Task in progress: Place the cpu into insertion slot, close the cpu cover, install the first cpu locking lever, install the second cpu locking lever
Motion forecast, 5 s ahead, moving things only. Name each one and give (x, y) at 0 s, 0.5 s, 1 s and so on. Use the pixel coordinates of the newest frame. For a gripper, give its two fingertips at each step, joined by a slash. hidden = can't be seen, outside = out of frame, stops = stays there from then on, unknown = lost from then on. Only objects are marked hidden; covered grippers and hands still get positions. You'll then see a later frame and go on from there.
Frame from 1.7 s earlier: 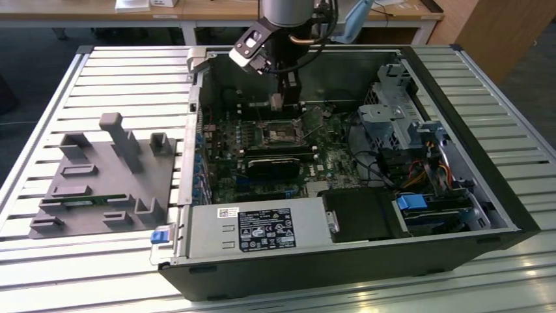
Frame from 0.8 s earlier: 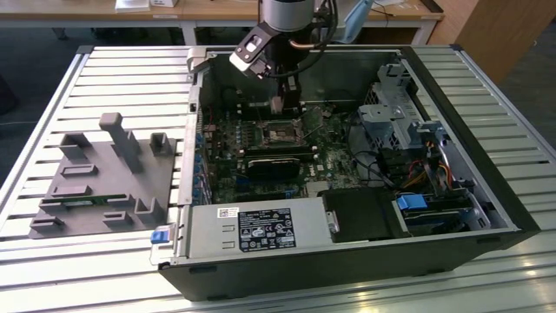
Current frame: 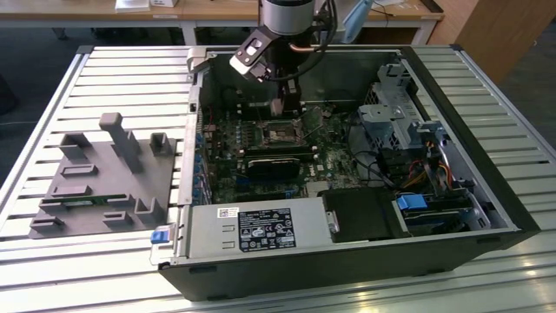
silver square CPU: (282, 106) (282, 108) (282, 110) (282, 111) (281, 113) stops

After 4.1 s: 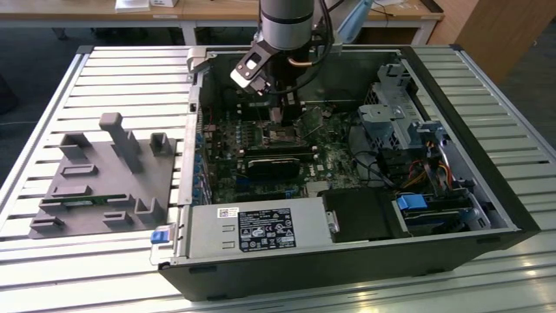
silver square CPU: (281, 115) (281, 116) (281, 118) (281, 120) (281, 122) (281, 123) (281, 125) (281, 127) stops
gripper: (286, 131)/(282, 115) (285, 132)/(282, 116) (285, 134)/(282, 118) (285, 136)/(282, 120) (285, 137)/(282, 122) (285, 139)/(281, 123) (284, 141)/(281, 125) stops

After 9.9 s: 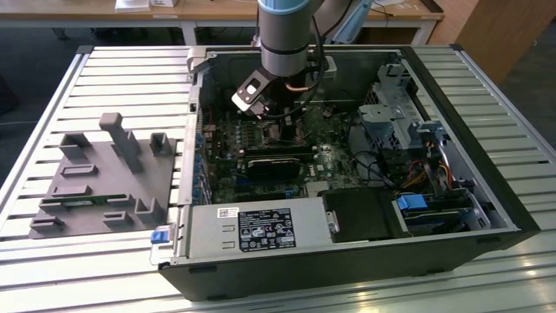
gripper: (284, 146)/(281, 131) (284, 147)/(281, 130) (284, 147)/(281, 129) (284, 146)/(281, 129) (284, 145)/(281, 127) (285, 144)/(281, 126) (284, 140)/(282, 129) (283, 137)/(282, 132) stops

